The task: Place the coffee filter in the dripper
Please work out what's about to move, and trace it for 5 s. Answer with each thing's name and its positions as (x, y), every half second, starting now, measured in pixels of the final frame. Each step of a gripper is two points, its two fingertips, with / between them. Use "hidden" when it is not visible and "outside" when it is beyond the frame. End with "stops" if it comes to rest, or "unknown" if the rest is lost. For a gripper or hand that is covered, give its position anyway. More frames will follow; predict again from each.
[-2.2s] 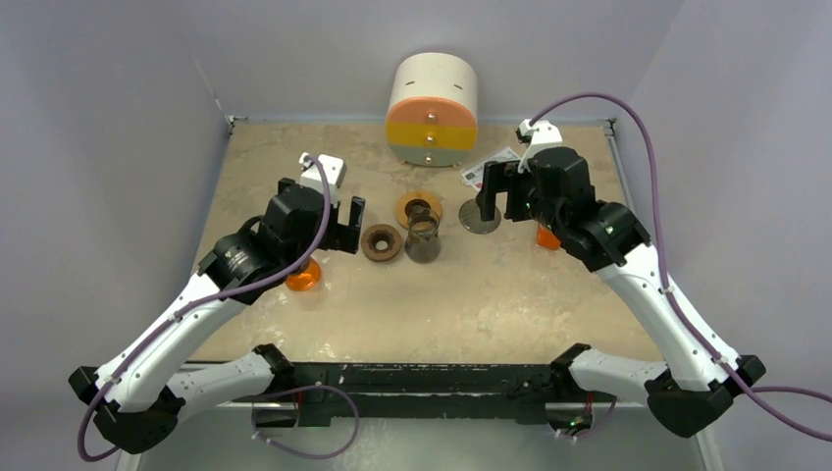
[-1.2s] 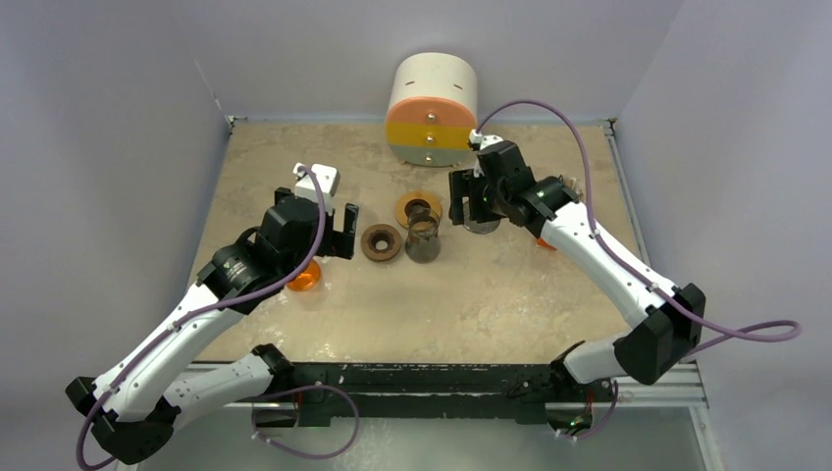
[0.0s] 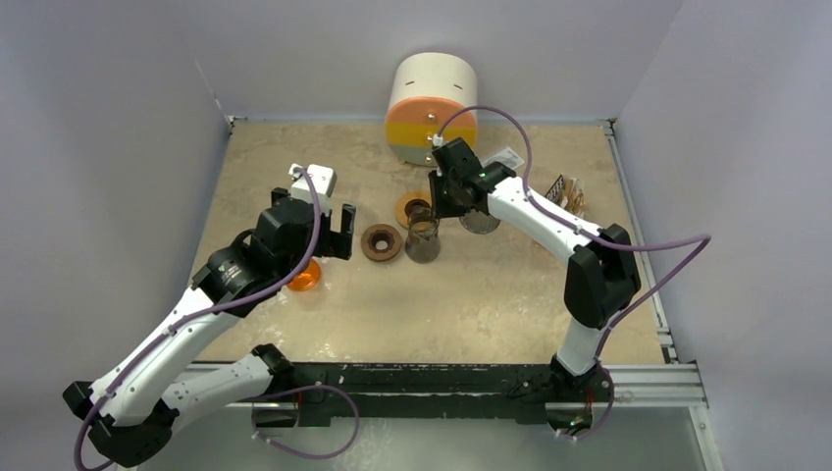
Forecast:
glass carafe: (422, 239) (422, 239) (423, 242) (428, 257) (435, 288) (437, 314) stops
robot's right gripper: (433, 216)/(439, 215) (432, 217)/(437, 216) (437, 222)/(437, 222) (447, 230)/(447, 230) (451, 280)/(451, 280) (450, 295)/(450, 295) (445, 297)/(448, 296) (435, 287)/(457, 275) (414, 243)/(442, 229) (399, 241)/(425, 233) (394, 242)/(419, 239)

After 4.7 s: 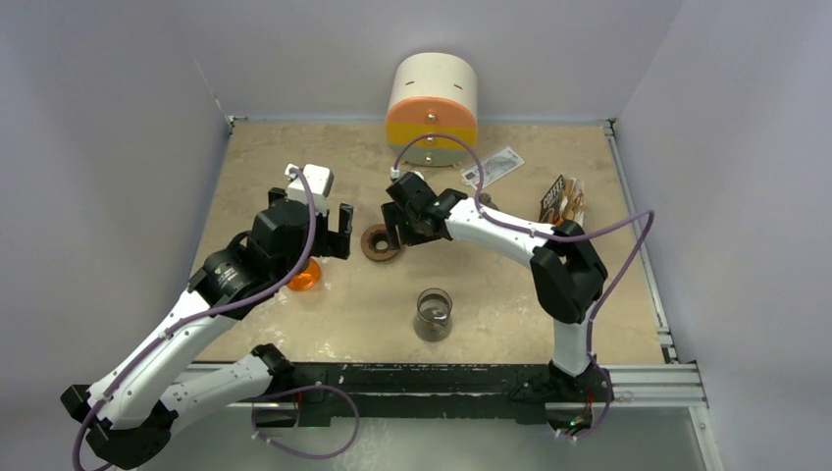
dark brown wooden ring: (381, 242) (381, 242) (381, 242) (381, 242) (382, 240) (389, 237) (420, 236) (438, 269) (439, 289) (435, 301) (435, 304)
robot's right gripper: (395, 244)/(420, 238) (391, 239)/(416, 238) (387, 237)/(409, 238) (387, 237)/(405, 238) (392, 240)/(400, 240) (397, 231)/(406, 231) (431, 226)/(442, 224) (453, 261)/(463, 257) (445, 293)/(453, 287) stops

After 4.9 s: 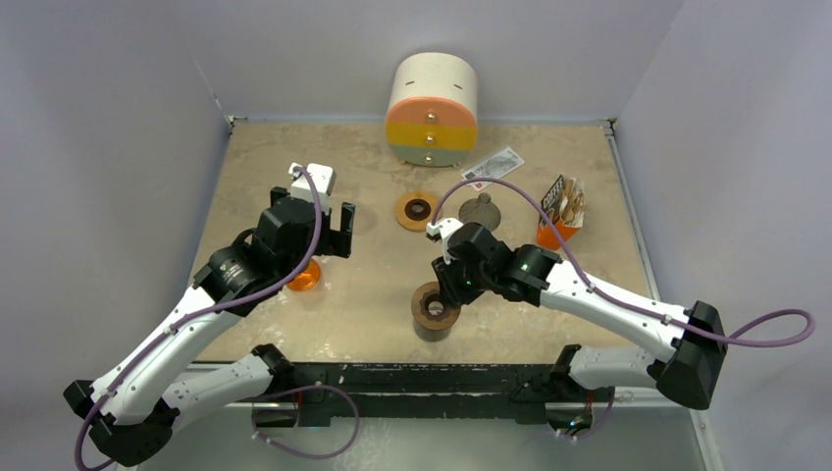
robot's right gripper: (443, 297)/(451, 291) (441, 296)/(452, 289) (440, 293)/(460, 280) (447, 230)/(473, 220) (467, 215)/(495, 210) (476, 210)/(501, 209) (475, 200)/(495, 201) (477, 201)/(492, 202) stops

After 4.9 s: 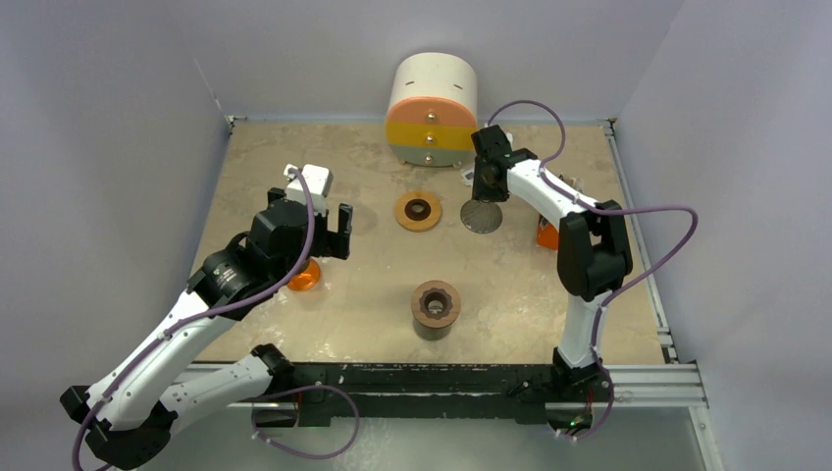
ribbed glass cone dripper: (481, 213) (485, 191) (467, 194) (439, 212) (430, 216) (426, 216) (424, 217) (425, 222) (422, 225) (417, 225) (415, 243)
robot's left gripper: (305, 216)/(349, 227) (318, 220)/(361, 231) (363, 215)/(400, 216) (394, 231)/(411, 221) (411, 228)/(416, 221) (414, 222)/(415, 219) (414, 219)/(414, 218) (414, 221)/(414, 221) (411, 228)/(412, 228) (404, 226)/(406, 228) (404, 275)/(405, 278)
robot's right gripper: (481, 198)/(493, 199) (490, 180)/(502, 181) (478, 178)/(491, 178) (457, 199)/(468, 200) (443, 204)/(451, 205) (446, 202)/(452, 204) (445, 202)/(452, 206) (445, 204)/(453, 208) (446, 210)/(464, 216) (460, 195)/(485, 194) (455, 205)/(479, 202)

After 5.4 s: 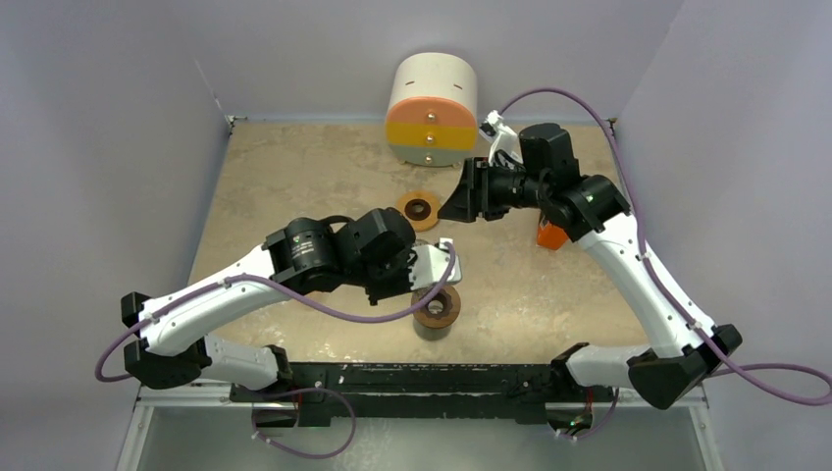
ribbed glass cone dripper: (413, 258) (412, 265) (411, 270) (410, 271) (408, 271) (416, 267) (427, 262) (438, 256) (439, 256) (436, 261) (433, 268)
robot's left gripper: (403, 283)/(404, 287) (397, 288)/(396, 292) (393, 292)/(392, 295) (393, 293)/(392, 296) (393, 293)/(391, 297) (394, 288)/(391, 297) (402, 262)/(399, 296) (383, 208)/(401, 227) (402, 248)/(416, 253) (411, 259)/(419, 261) (412, 261)/(414, 261)
robot's right gripper: (440, 213)/(456, 210) (425, 227)/(438, 224) (420, 242)/(433, 237) (417, 248)/(426, 244) (416, 256)/(418, 255) (417, 255)/(417, 255) (433, 245)/(433, 245) (459, 239)/(459, 239) (463, 244)/(463, 244) (456, 248)/(456, 248) (455, 255)/(455, 255)

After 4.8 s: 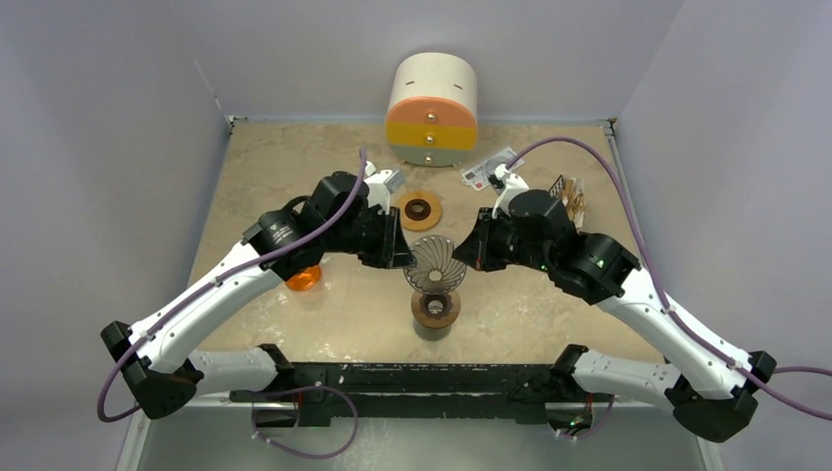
ribbed glass cone dripper: (434, 265) (432, 273) (435, 286) (436, 292) (437, 295) stops
robot's left gripper: (412, 261)/(415, 261) (412, 267)/(414, 267) (416, 282)/(417, 282) (416, 287)/(418, 287) (417, 289)/(419, 289) (419, 289)/(420, 289) (420, 292)/(421, 292) (419, 293)/(422, 294) (415, 296)/(426, 299) (406, 280)/(428, 288) (374, 274)/(394, 282)
robot's right gripper: (456, 252)/(456, 252) (456, 263)/(456, 263) (458, 277)/(458, 277) (458, 283)/(458, 283) (459, 286)/(459, 286) (458, 287)/(458, 287) (458, 289)/(458, 289) (456, 289)/(458, 289) (452, 292)/(461, 292) (453, 280)/(474, 279) (497, 298)/(497, 298)

